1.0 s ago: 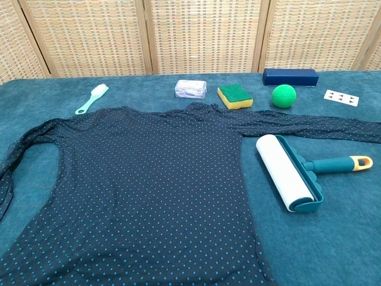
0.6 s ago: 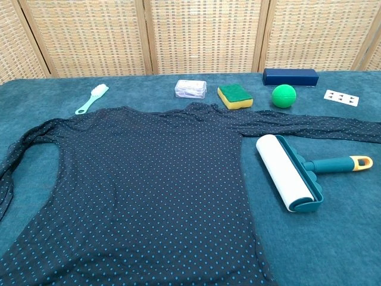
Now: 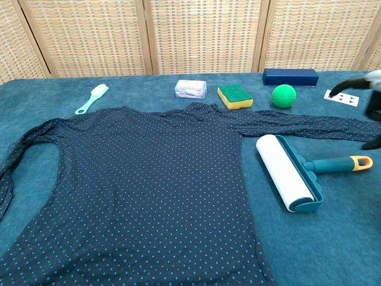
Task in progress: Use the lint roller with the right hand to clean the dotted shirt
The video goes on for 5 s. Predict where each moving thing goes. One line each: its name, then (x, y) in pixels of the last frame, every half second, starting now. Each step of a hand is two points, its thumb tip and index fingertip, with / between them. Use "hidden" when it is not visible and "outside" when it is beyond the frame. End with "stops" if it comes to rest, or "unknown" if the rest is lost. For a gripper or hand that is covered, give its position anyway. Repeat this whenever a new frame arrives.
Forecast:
teal lint roller: (302, 170) (302, 170) (302, 170) (302, 170) (296, 161) (264, 127) (232, 126) (219, 147) (184, 168) (170, 180) (217, 155)
right robot hand: (363, 148)/(330, 96) (333, 167)/(316, 141) (328, 173)/(314, 154) (324, 176)/(311, 161) (318, 166)/(310, 151) (292, 123)/(282, 111) (255, 114)/(245, 106) (236, 131)/(225, 123) (200, 149)/(188, 143) (185, 160)/(173, 155) (233, 136)/(221, 130)

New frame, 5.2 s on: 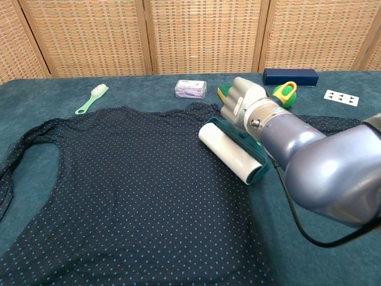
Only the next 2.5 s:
teal lint roller: (242, 141) (213, 158) (179, 183) (201, 171) (255, 138) (255, 146)
right robot hand: (258, 123)/(246, 117) (229, 140)/(217, 135) (194, 162)/(181, 158) (217, 151)/(203, 147) (270, 121)/(258, 116) (268, 115)/(240, 97)

